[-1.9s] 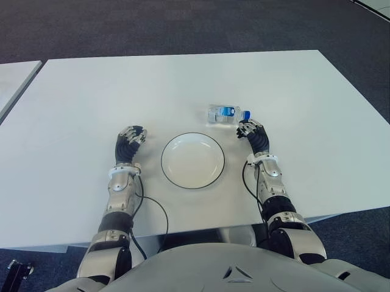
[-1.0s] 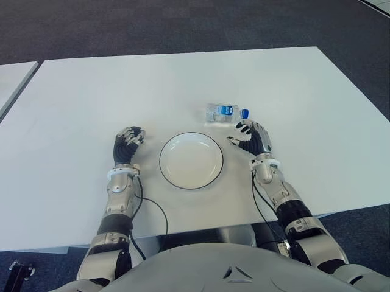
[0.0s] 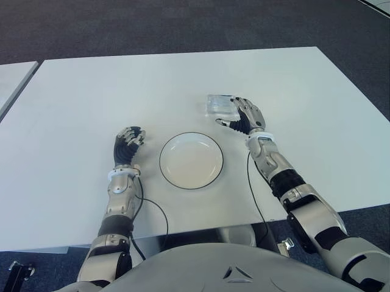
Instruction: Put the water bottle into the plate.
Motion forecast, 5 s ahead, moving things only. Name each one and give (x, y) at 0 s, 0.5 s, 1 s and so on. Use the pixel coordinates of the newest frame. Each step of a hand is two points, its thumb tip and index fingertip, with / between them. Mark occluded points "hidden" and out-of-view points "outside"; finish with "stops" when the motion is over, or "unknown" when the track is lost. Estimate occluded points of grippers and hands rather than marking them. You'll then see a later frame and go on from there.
right robot hand: (216, 120)/(231, 99) (213, 117)/(227, 98) (209, 117)/(222, 96) (208, 119)/(218, 96) (214, 121)/(221, 97) (218, 122)/(223, 96) (221, 120)/(225, 95) (222, 119)/(227, 93) (219, 114)/(224, 88) (214, 108)/(222, 79) (210, 101)/(219, 70)

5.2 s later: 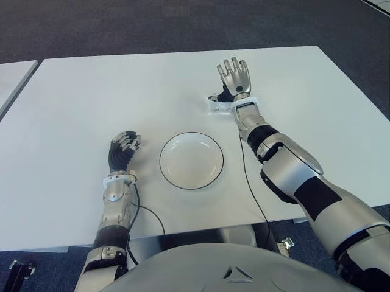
clear water bottle with blue cap: (230, 102) (231, 102) (230, 102) (229, 109) (228, 114) (228, 116) (228, 118) (227, 118) (224, 118) (220, 117) (220, 117)
left robot hand: (128, 133)/(123, 149) (129, 133)/(124, 148) (127, 133)/(122, 149) (123, 135)/(118, 151) (119, 137)/(116, 153) stops
right robot hand: (208, 98)/(218, 66) (213, 103)/(221, 75) (218, 112)/(227, 92) (220, 116)/(229, 99) (223, 120)/(231, 105) (224, 125)/(231, 105) (225, 129)/(231, 104) (224, 128)/(229, 103) (219, 128)/(228, 106) (212, 124)/(228, 109) (211, 120)/(228, 110)

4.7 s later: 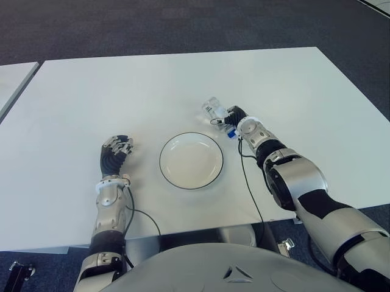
clear water bottle with blue cap: (220, 117) (221, 116) (219, 112) (212, 100) (199, 93) (194, 107) (193, 130) (193, 153) (191, 161) (190, 162) (188, 158)
right robot hand: (211, 122)/(227, 111) (211, 119)/(229, 110) (210, 114)/(228, 108) (204, 105)/(222, 96) (194, 105)/(209, 84) (190, 122)/(200, 95) (192, 145)/(193, 117) (193, 168)/(187, 139) (192, 174)/(185, 146) (193, 175)/(176, 144) (191, 173)/(173, 139)

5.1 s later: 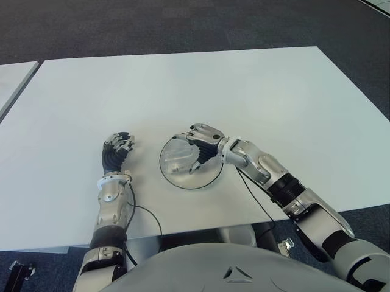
clear water bottle with blue cap: (188, 156) (185, 150) (196, 164) (195, 164) (195, 159) stops
right robot hand: (190, 172)/(173, 137) (177, 159)/(167, 118) (176, 156)/(171, 110) (177, 152)/(179, 105) (190, 131)/(221, 84) (204, 120)/(243, 82) (221, 116)/(251, 94) (238, 113)/(260, 105) (236, 116)/(243, 109) (236, 125)/(239, 122) (234, 128)/(236, 125)

